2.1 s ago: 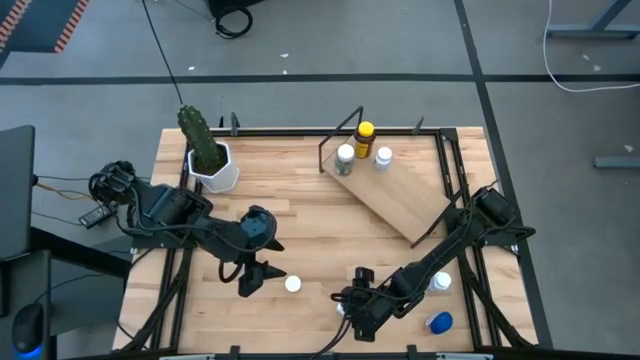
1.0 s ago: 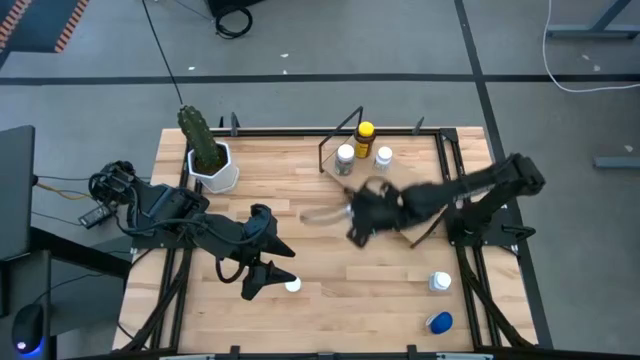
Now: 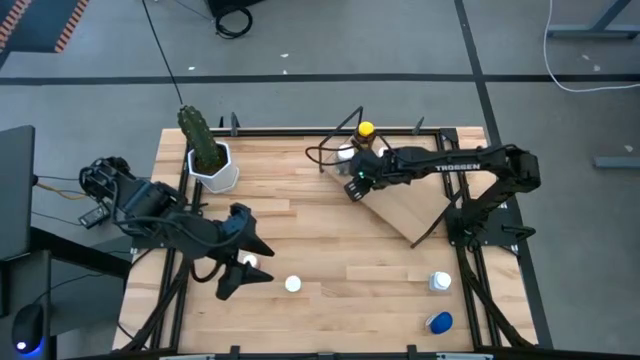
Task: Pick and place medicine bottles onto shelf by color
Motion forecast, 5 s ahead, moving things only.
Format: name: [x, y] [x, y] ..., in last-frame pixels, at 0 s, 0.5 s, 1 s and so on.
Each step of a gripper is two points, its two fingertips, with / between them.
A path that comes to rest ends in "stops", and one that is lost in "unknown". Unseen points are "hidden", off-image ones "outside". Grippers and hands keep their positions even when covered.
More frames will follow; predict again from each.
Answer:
robot's left gripper: [274, 255]/[273, 278] [274, 250]/[274, 273] [275, 246]/[275, 269] [279, 237]/[281, 259] [280, 235]/[281, 257] [282, 238]/[283, 260] [277, 255]/[275, 279] stops
robot's right gripper: [357, 184]/[366, 178] [361, 184]/[370, 178] [362, 183]/[375, 175] [360, 177]/[376, 168] [356, 212]/[370, 201] [317, 272]/[323, 253] [306, 283]/[308, 262] [298, 280]/[298, 256] [296, 293]/[296, 271] [291, 297]/[291, 275] [291, 294]/[291, 272]

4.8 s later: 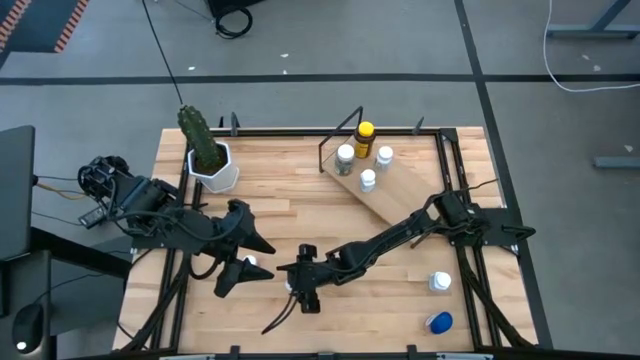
orange medicine bottle: [293, 284] [293, 284] [293, 283] [293, 282] hidden hidden hidden [388, 190] [402, 184] [409, 181] [407, 179]
robot's left gripper: [275, 253]/[274, 276] [275, 253]/[274, 276] [275, 253]/[274, 276] [275, 253]/[274, 276] [274, 253]/[273, 277] [272, 252]/[271, 276] [272, 249]/[269, 274] [281, 209]/[283, 232] [277, 205]/[279, 227] [277, 203]/[281, 220] [276, 202]/[282, 218]
robot's right gripper: [291, 294]/[291, 273] [291, 293]/[290, 272] [292, 291]/[292, 270] [292, 290]/[292, 272] [294, 283]/[295, 267] [317, 240]/[323, 226] [354, 212]/[363, 202] [381, 192]/[392, 184] [398, 186]/[410, 181] [402, 183]/[414, 178] [400, 177]/[412, 172]

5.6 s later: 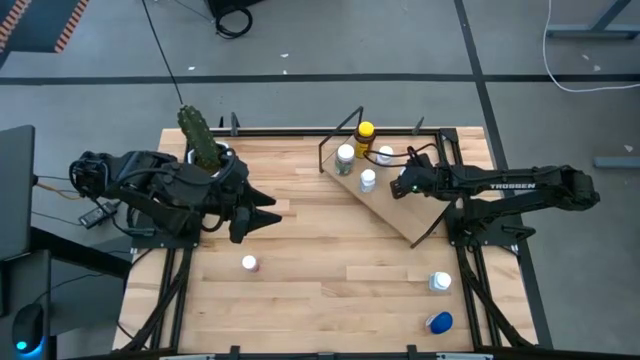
robot's left gripper: [276, 202]/[282, 218] [264, 206]/[271, 221] [263, 206]/[270, 221] [264, 206]/[270, 221] [265, 196]/[271, 214] [272, 182]/[282, 197] [258, 202]/[264, 221] [227, 228]/[232, 250] [235, 259]/[241, 279] [239, 261]/[249, 277] [236, 257]/[250, 275]
robot's right gripper: [399, 176]/[413, 171] [398, 176]/[412, 169] [398, 176]/[413, 169] [389, 167]/[403, 160] [353, 217]/[359, 204] [324, 260]/[328, 242] [289, 270]/[294, 250] [298, 265]/[304, 246] [329, 240]/[336, 222] [349, 226]/[355, 207] [350, 225]/[357, 206]

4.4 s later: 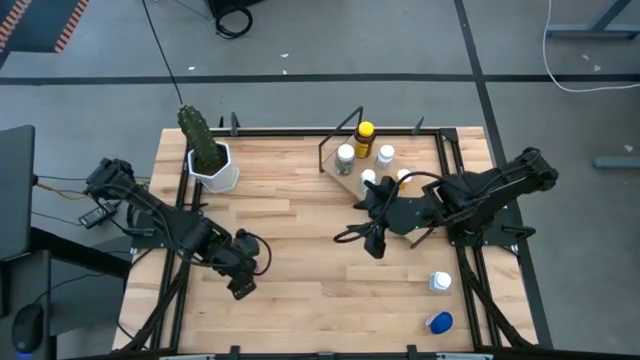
pink medicine bottle: [251, 263] hidden hidden hidden hidden hidden [313, 239] hidden hidden [344, 241] [344, 241]
robot's left gripper: [239, 266]/[249, 283] [235, 257]/[249, 275] [240, 258]/[253, 277] [242, 259]/[254, 276] [250, 261]/[256, 269] [274, 247]/[281, 254] [317, 235]/[324, 243] [338, 237]/[345, 245] [335, 236]/[343, 245] [331, 226]/[341, 242] [318, 217]/[322, 237]
robot's right gripper: [348, 227]/[354, 208] [351, 226]/[357, 207] [350, 221]/[357, 203] [348, 196]/[362, 185] [363, 188]/[376, 179] [403, 169]/[414, 161] [416, 173]/[428, 163] [417, 185]/[428, 173] [417, 187]/[427, 175] [411, 196]/[421, 181] [409, 203]/[417, 186]

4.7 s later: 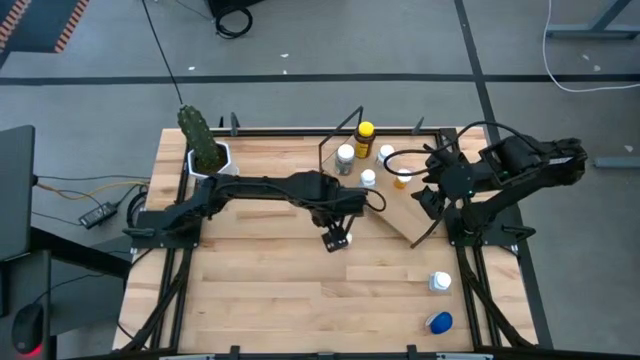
robot's left gripper: [326, 217]/[333, 235] [314, 219]/[314, 240] [306, 204]/[305, 227] [292, 199]/[291, 223] [273, 197]/[273, 222] [261, 193]/[264, 216] stops
robot's right gripper: [412, 197]/[423, 182] [401, 212]/[410, 194] [379, 222]/[392, 207] [372, 249]/[384, 233] [340, 246]/[352, 230] [338, 236]/[353, 224] [336, 242]/[354, 229] [337, 246]/[354, 234] [340, 243]/[352, 235] [359, 221]/[368, 213] [380, 209]/[389, 201]

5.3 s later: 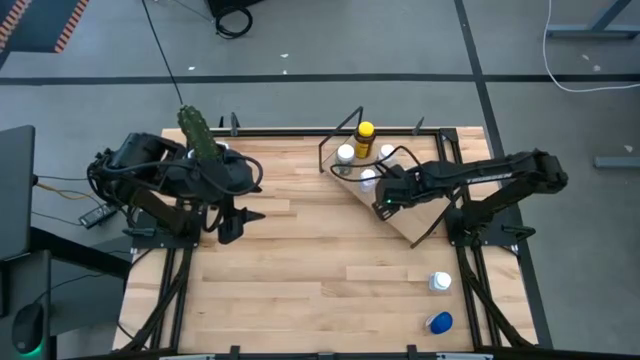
robot's right gripper: [388, 202]/[397, 196] [384, 201]/[394, 195] [386, 199]/[396, 193] [385, 201]/[398, 193] [388, 200]/[400, 193] [390, 209]/[403, 204] [385, 224]/[397, 218] [409, 264]/[420, 255] [433, 284]/[446, 274] [441, 284]/[457, 279] [439, 284]/[454, 279]

